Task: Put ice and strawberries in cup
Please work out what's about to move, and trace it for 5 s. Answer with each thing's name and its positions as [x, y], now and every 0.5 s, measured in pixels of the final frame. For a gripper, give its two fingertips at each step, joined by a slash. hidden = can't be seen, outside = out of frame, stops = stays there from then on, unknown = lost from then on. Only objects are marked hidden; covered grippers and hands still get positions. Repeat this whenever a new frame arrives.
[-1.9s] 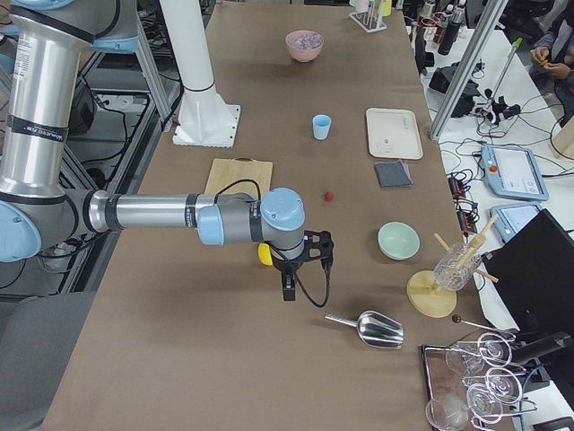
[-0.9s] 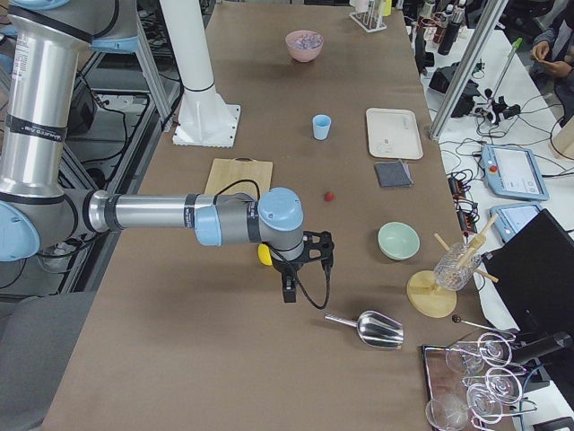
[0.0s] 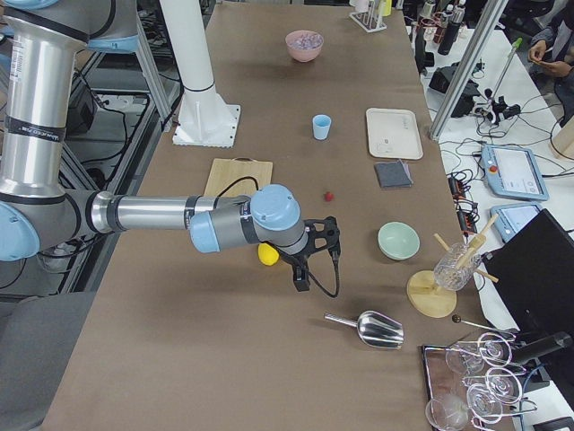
robot's left gripper: outside outside outside [322, 2]/[316, 7] [319, 17]/[314, 23] [311, 29]/[306, 36] [304, 34]/[299, 41] [300, 37]/[295, 44] [298, 39]/[293, 47] [297, 41]/[291, 49] [296, 43]/[289, 50]

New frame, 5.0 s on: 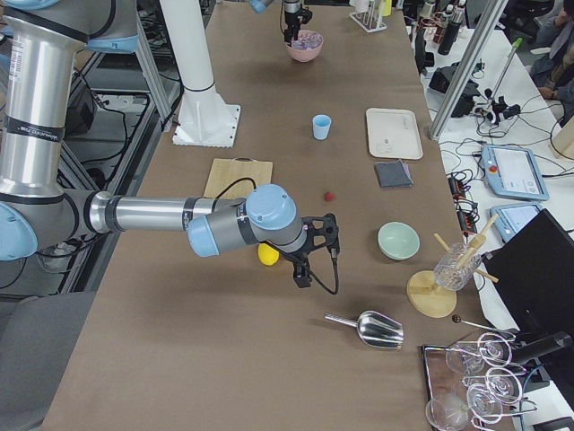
clear ice cube: [295, 43] [293, 44] [295, 42] [296, 40] [300, 39] [311, 44] [321, 49] [326, 62] [326, 83] [325, 103] [323, 115]
robot's left gripper: [296, 43]/[289, 50] [295, 45]/[290, 51] [295, 46]/[291, 50] [297, 43]/[293, 46] [303, 36]/[299, 39] [316, 33]/[313, 35] [323, 43]/[322, 44] [323, 66]/[323, 67] [325, 90]/[325, 91] [322, 105]/[322, 107] [320, 115]/[320, 118]

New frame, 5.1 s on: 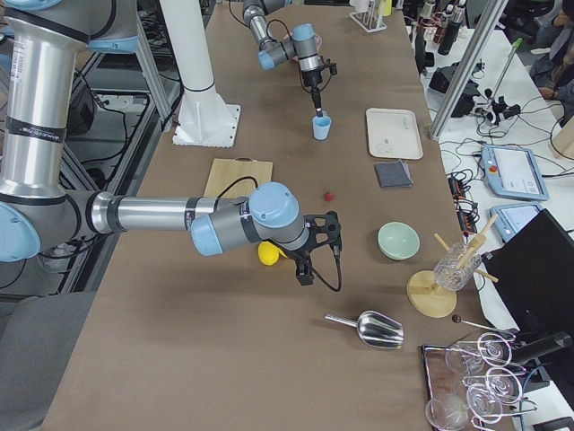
robot's left gripper: [320, 116]/[320, 119] [320, 116]/[320, 119] [321, 108]/[320, 113] [324, 75]/[321, 81] [327, 51]/[321, 59] [324, 37]/[317, 46] [315, 35]/[308, 44] [315, 40]/[309, 47] [314, 42]/[309, 47] stops

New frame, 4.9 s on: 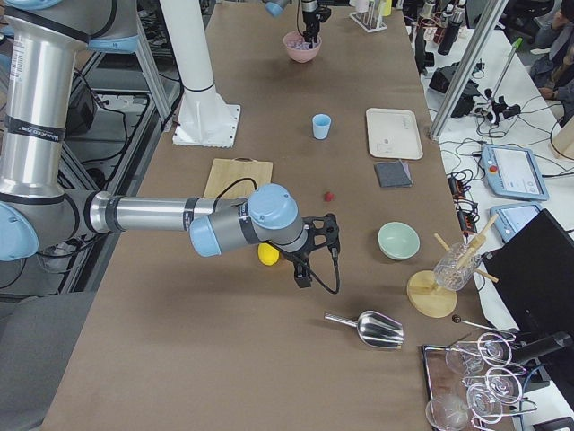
clear ice cube: [308, 46] [308, 46] [308, 46] [315, 51] [322, 56] [326, 69] [324, 94] [325, 109] [326, 112] hidden hidden
robot's left gripper: [315, 45]/[310, 50] [312, 48]/[310, 51] [311, 47]/[309, 49] [319, 38]/[317, 40] [329, 44]/[329, 44] [329, 74]/[329, 75] [327, 99]/[329, 99] [329, 110]/[330, 111] [330, 113]/[331, 113] [322, 115]/[324, 117] [320, 91]/[321, 95]

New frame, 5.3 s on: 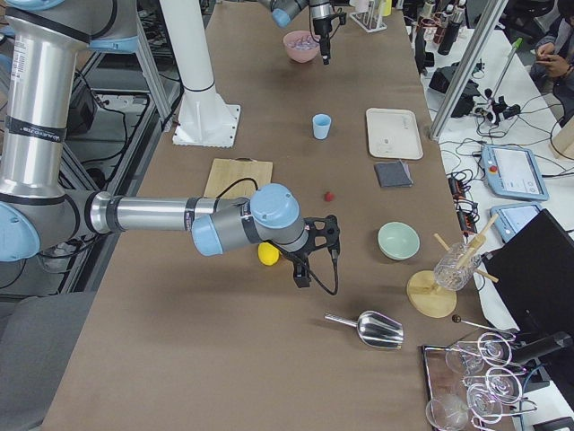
robot's left gripper: [328, 63]/[326, 68] [335, 21]/[328, 28] outside/[323, 6] outside/[318, 5] stops
robot's right gripper: [306, 248]/[308, 280] [311, 247]/[313, 279] [333, 224]/[334, 251] [344, 191]/[344, 213] [337, 180]/[337, 198] [330, 182]/[330, 200] [329, 187]/[329, 204] [328, 192]/[329, 199] [335, 162]/[335, 168] [332, 128]/[332, 134] [322, 114]/[322, 119]

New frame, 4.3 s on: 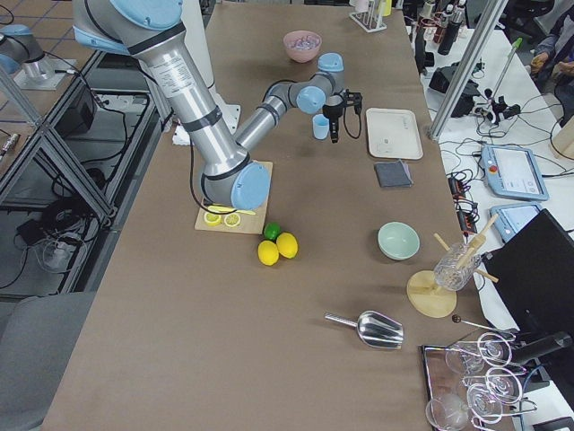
robot's left gripper: outside/[316, 6] outside/[316, 6] outside/[316, 6] outside/[315, 7] [315, 1]/[310, 7] outside outside stops
robot's right gripper: [335, 138]/[335, 144] [325, 116]/[325, 121] [322, 113]/[322, 118] [321, 108]/[320, 119] [327, 108]/[326, 122] [344, 122]/[344, 140] [355, 163]/[360, 182] [342, 223]/[353, 248] [312, 274]/[319, 305] [297, 292]/[296, 326] [291, 294]/[289, 329]

